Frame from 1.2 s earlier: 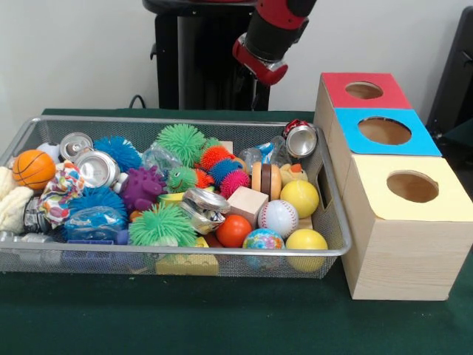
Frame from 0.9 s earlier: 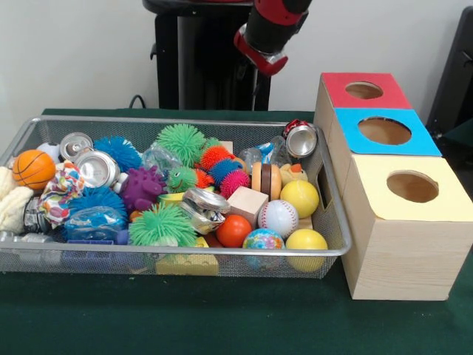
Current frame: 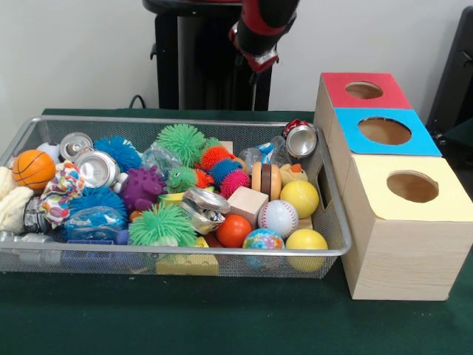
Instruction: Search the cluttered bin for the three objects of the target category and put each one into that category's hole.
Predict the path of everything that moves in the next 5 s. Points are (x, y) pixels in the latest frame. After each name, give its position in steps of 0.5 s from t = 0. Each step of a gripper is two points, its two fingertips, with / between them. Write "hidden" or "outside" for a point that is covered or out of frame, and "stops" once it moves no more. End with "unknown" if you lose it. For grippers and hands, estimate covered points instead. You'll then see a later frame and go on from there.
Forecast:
gripper: (248, 77)/(236, 63) (233, 93)/(222, 80) (241, 107)/(229, 94) (242, 108)/(231, 95) (248, 109)/(238, 96) (254, 111)/(244, 97) (259, 114)/(249, 101) stops

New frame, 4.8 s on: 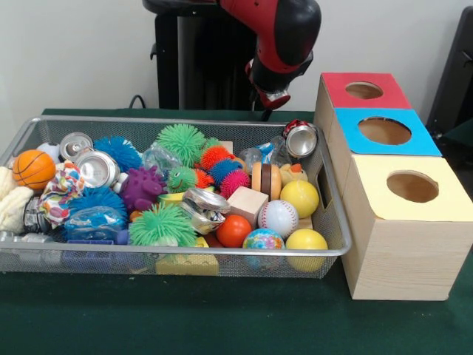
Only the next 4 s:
gripper: (259, 114)/(250, 99) (259, 114)/(250, 99) (264, 124)/(254, 108) (270, 126)/(259, 110) (275, 123)/(263, 107) (281, 117)/(270, 101) (282, 112)/(271, 95) (284, 108)/(273, 91) (269, 127)/(259, 109)

